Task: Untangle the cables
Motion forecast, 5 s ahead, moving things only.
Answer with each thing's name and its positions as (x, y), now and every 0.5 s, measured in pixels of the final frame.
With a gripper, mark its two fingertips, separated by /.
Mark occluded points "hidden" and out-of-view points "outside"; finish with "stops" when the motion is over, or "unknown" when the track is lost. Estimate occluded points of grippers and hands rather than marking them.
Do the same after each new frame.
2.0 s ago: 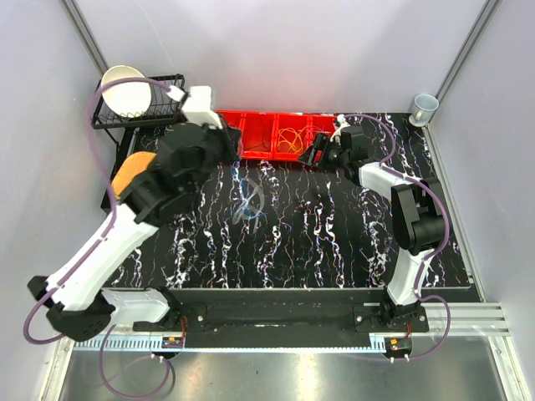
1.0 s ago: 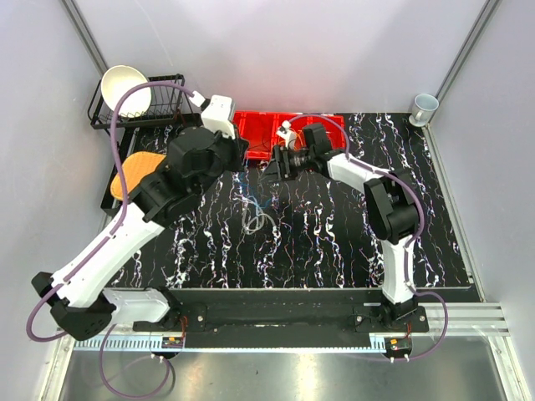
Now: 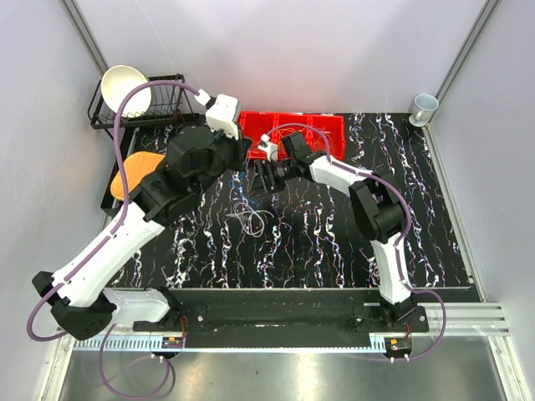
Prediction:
blue cable: (250, 185) (251, 183) (247, 172) (243, 162) (222, 151) (226, 158) (228, 137) (245, 123) (252, 119) (251, 130) (252, 133)
white cable: (250, 219) (246, 219) (248, 217) (251, 215) (254, 213) (256, 210) (277, 197) stops
robot's left gripper: (251, 140)/(251, 140) (252, 140)/(252, 140) (254, 140)/(254, 140) (250, 134)/(250, 134) (206, 112)/(206, 112) (213, 102)/(213, 102) (231, 82)/(231, 82) (249, 75)/(249, 75) (249, 71)/(249, 71) (247, 85)/(247, 85) (254, 109)/(254, 109)
robot's right gripper: (248, 198)/(258, 196) (247, 197)/(257, 195) (244, 199)/(248, 198) (249, 197)/(249, 197) (262, 194)/(262, 194) (268, 192)/(268, 192) (291, 182)/(291, 182) stops

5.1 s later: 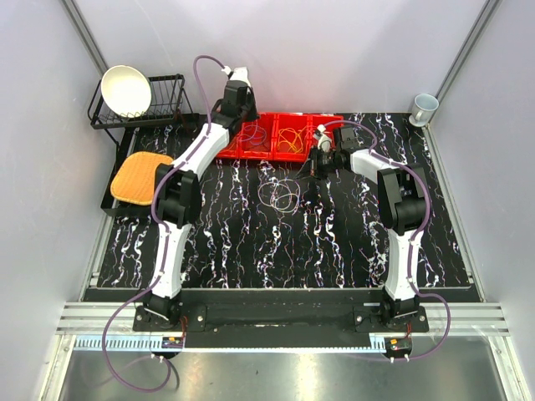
robot's left gripper: (254, 110)/(254, 110) (255, 116)/(256, 116) (261, 111)/(262, 111) (253, 115)/(255, 115) (247, 123)/(265, 119) (231, 110)/(256, 104) (239, 188)/(263, 187) (245, 199)/(268, 200) (251, 193)/(270, 193) (251, 194)/(266, 194) (259, 193)/(260, 193)
robot's right gripper: (295, 180)/(295, 180) (295, 180)/(295, 180) (295, 180)/(295, 180) (295, 180)/(295, 180) (295, 180)/(295, 180) (295, 180)/(295, 180) (282, 184)/(282, 184) stops

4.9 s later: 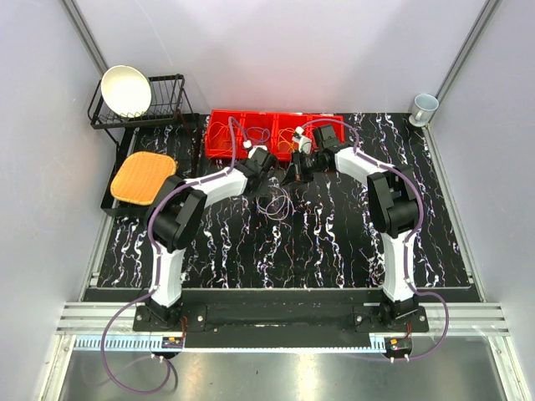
white cable: (274, 202) (277, 204) (271, 201) (258, 200) (246, 197) (247, 186) (240, 170) (230, 136) (228, 130) (224, 126) (224, 128)
robot's left gripper: (257, 193)/(261, 193) (260, 194)/(260, 194) (253, 187)/(253, 187) (238, 193)/(238, 193) (227, 192)/(227, 192) (236, 180)/(236, 180) (225, 170)/(225, 170) (211, 129)/(211, 129) (211, 113)/(211, 113) (202, 99)/(202, 99) (206, 115)/(206, 115)
robot's right gripper: (281, 186)/(281, 186) (281, 187)/(281, 187) (278, 186)/(284, 187) (290, 179)/(295, 182) (291, 175)/(296, 178) (291, 175)/(296, 177) (291, 175)/(295, 177) (292, 175)/(295, 178) (291, 176)/(295, 178) (290, 172)/(293, 174) (290, 171)/(293, 173)

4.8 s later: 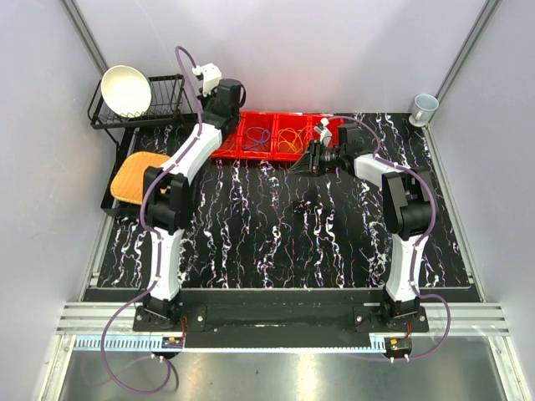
robot's left gripper: (204, 107)/(204, 107) (205, 124)/(205, 124) (209, 132)/(209, 132) (211, 135)/(215, 133) (201, 134)/(218, 126) (212, 149)/(226, 145) (222, 154)/(236, 154) (223, 160)/(236, 160) (226, 161)/(239, 162) (223, 152)/(237, 154) (225, 149)/(237, 150)

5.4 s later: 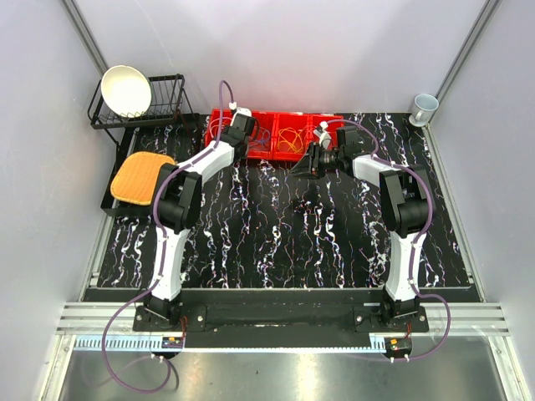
robot's left gripper: (226, 151)/(235, 152) (228, 152)/(230, 153) (226, 142)/(226, 142) (221, 113)/(221, 113) (216, 118)/(216, 118) (212, 131)/(215, 130) (210, 133)/(224, 131) (212, 142)/(236, 137) (203, 180)/(233, 176) (169, 221)/(201, 217) (170, 222)/(202, 218)
robot's right gripper: (290, 174)/(293, 176) (290, 173)/(293, 175) (290, 173)/(293, 176) (290, 173)/(293, 176) (290, 173)/(293, 175) (289, 173)/(293, 175) (289, 173)/(292, 175) (289, 173)/(292, 175) (287, 174)/(292, 177) (288, 169)/(300, 169) (314, 157)/(337, 157)

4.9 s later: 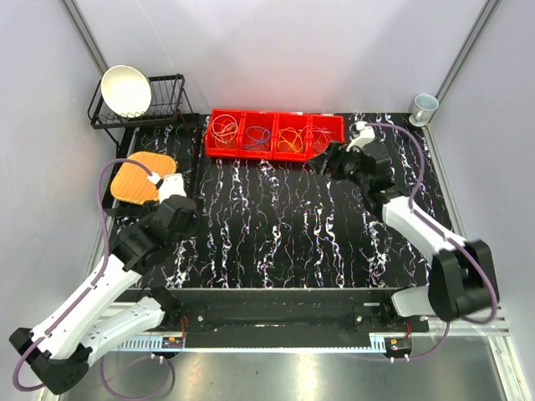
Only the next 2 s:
robot's right gripper: (310, 160)/(328, 160) (353, 185)/(381, 189) (369, 194)/(397, 198) (374, 187)/(400, 193) (373, 184)/(399, 190)

